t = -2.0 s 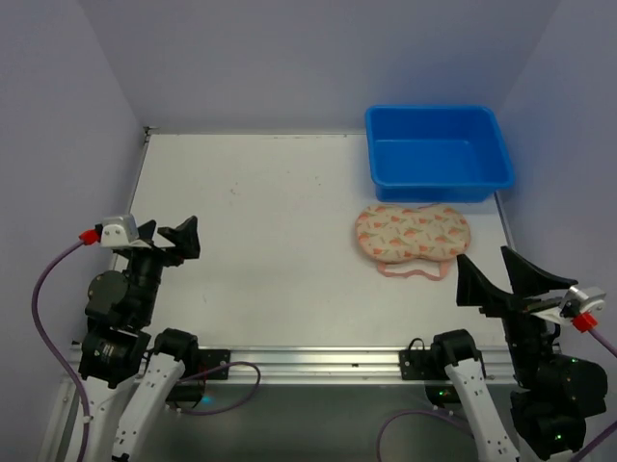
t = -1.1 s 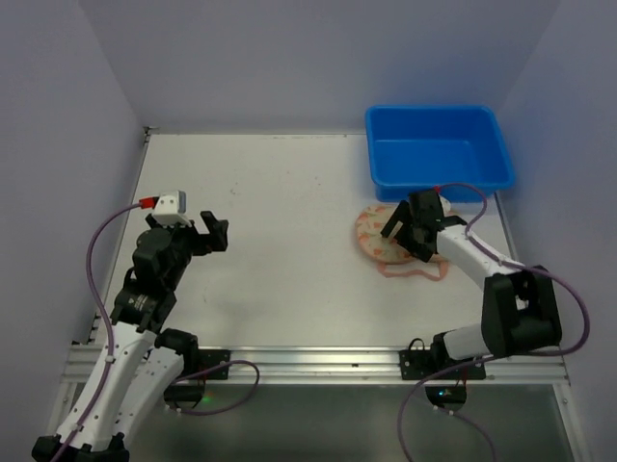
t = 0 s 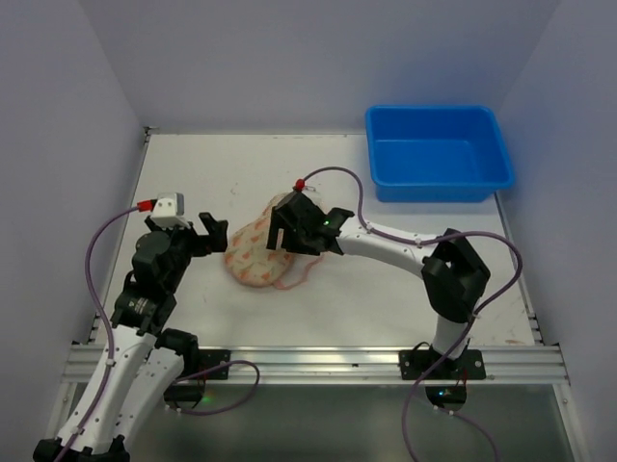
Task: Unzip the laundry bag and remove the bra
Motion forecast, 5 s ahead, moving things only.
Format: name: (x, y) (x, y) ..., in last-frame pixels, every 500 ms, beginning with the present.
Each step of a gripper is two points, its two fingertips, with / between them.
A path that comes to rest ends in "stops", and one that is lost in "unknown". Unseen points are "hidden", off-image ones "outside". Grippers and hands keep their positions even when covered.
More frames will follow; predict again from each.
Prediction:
peach floral laundry bag: (271, 241) (276, 240) (297, 236) (305, 235) (303, 236) (300, 234) (299, 228) (299, 223) stops
robot's left gripper: (191, 223)/(225, 221) (216, 243)/(247, 236) (281, 277)/(306, 276) (267, 252)/(295, 248) (273, 257)/(295, 252) (288, 265)/(289, 264) (294, 238)/(294, 238) (291, 241)/(291, 241) (290, 241)/(290, 241) stops
robot's right gripper: (269, 243)/(298, 248) (308, 257)/(335, 262) (332, 257)/(358, 263) (341, 257)/(368, 264) (334, 264)/(358, 266) (325, 270)/(347, 267) (300, 286)/(312, 280) (289, 265)/(303, 258) (286, 261)/(298, 255) stops

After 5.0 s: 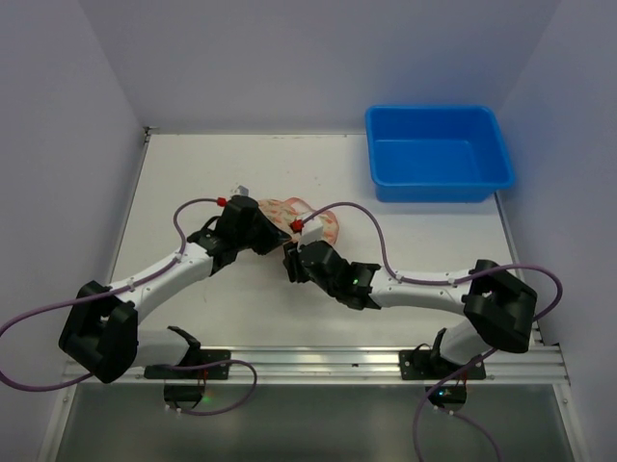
peach floral laundry bag: (296, 222) (295, 222) (295, 222) (299, 226) (294, 221) (289, 218) (291, 218) (301, 218) (303, 237) stops
robot's left gripper: (289, 237)/(289, 237) (289, 237)/(289, 237) (288, 236)/(288, 236) (289, 237)/(289, 237) (259, 231)/(285, 218) (254, 268)/(274, 250) (273, 251)/(273, 251) (269, 241)/(269, 241) (248, 239)/(272, 223) (246, 261)/(264, 244) (257, 252)/(257, 252)
robot's right gripper: (284, 260)/(296, 255) (287, 257)/(297, 252) (295, 253)/(295, 253) (332, 249)/(332, 249) (296, 267)/(296, 267) (277, 264)/(277, 264) (281, 268)/(281, 268) (324, 255)/(324, 255) (269, 266)/(269, 266) (264, 261)/(264, 261) (298, 264)/(298, 264)

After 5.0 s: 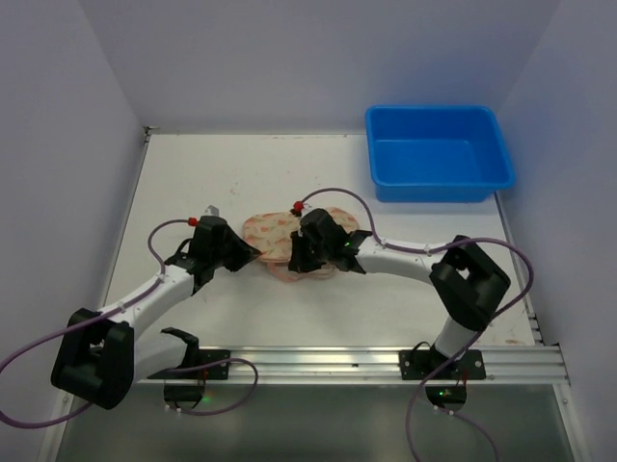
peach floral laundry bag: (300, 240) (295, 236) (271, 220) (268, 222) (273, 222) (277, 230) (276, 241) stops
robot's left gripper: (258, 252)/(258, 252) (248, 239)/(249, 239) (233, 212)/(257, 195) (244, 255)/(260, 242) (257, 249)/(257, 249) (262, 253)/(262, 253) (223, 268)/(249, 255) (234, 253)/(249, 246) (243, 247)/(252, 243) (250, 244)/(250, 244) (263, 234)/(263, 234)
robot's right gripper: (291, 266)/(291, 266) (343, 255)/(343, 255) (273, 265)/(273, 265) (250, 262)/(250, 262) (286, 270)/(286, 270) (326, 255)/(326, 255) (312, 280)/(325, 279) (318, 256)/(344, 251) (327, 261)/(353, 256) (328, 262)/(354, 257) (333, 261)/(360, 256)

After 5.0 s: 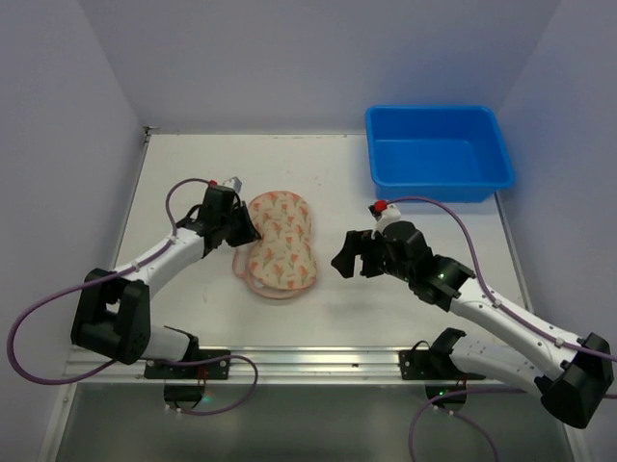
peach floral laundry bag: (278, 244) (297, 246) (309, 247) stops
pale green bra: hidden hidden (280, 244) (280, 244) (280, 244) (280, 244) (280, 244) (280, 244) (279, 244) (278, 240) (315, 194)
robot's left gripper: (260, 236)/(260, 236) (343, 213)/(348, 213) (318, 188)/(348, 185) (194, 198)/(224, 185) (192, 222)/(222, 210) stops
robot's right gripper: (333, 261)/(359, 256) (357, 250)/(383, 247) (357, 248)/(386, 244) (308, 264)/(328, 265) (284, 270)/(302, 276) (285, 271)/(300, 278) (285, 271)/(300, 279) (285, 271)/(300, 279) (290, 272)/(299, 277) (296, 270)/(296, 270) (300, 194)/(300, 194)

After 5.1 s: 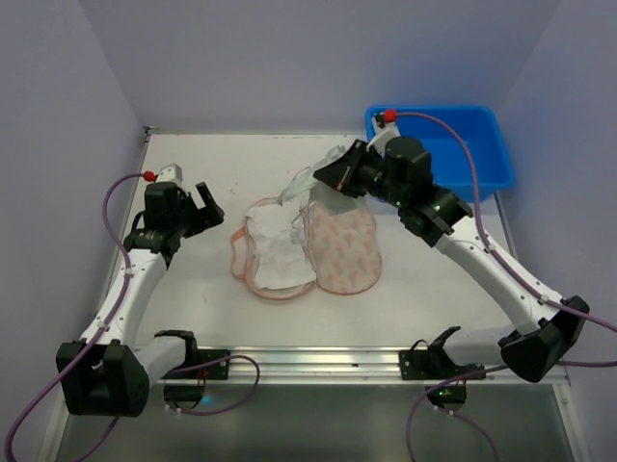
pale green bra: (325, 183) (425, 112) (458, 125) (433, 157) (433, 163) stops
white bra: (280, 246) (280, 246) (280, 246) (280, 246) (280, 246) (280, 246) (280, 246) (279, 246) (278, 242) (277, 211) (364, 132)
robot's right gripper: (317, 173)/(317, 173) (425, 101)/(425, 101) (463, 110)/(463, 110) (420, 150)/(422, 154) (396, 124)/(415, 144) (338, 189)/(359, 195) (295, 240)/(315, 237) (285, 244)/(302, 239) (287, 242)/(287, 242) (289, 187)/(289, 187) (408, 91)/(408, 91)

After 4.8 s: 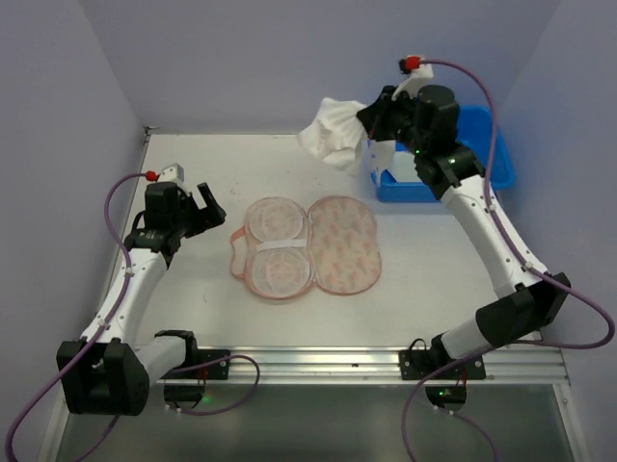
peach floral laundry bag: (309, 247) (309, 247) (309, 247) (309, 247) (309, 247) (306, 247) (307, 242) (337, 231) (329, 236) stops
white bra: (341, 135) (408, 127) (419, 161) stops
robot's right gripper: (359, 113)/(359, 113) (430, 102)/(430, 102) (407, 148)/(420, 156) (408, 137)/(436, 149) (369, 233)/(390, 240) (361, 247)/(374, 252) (368, 247)/(368, 247) (368, 209)/(368, 209) (316, 236)/(316, 236) (292, 247)/(306, 247) (321, 194)/(352, 192)

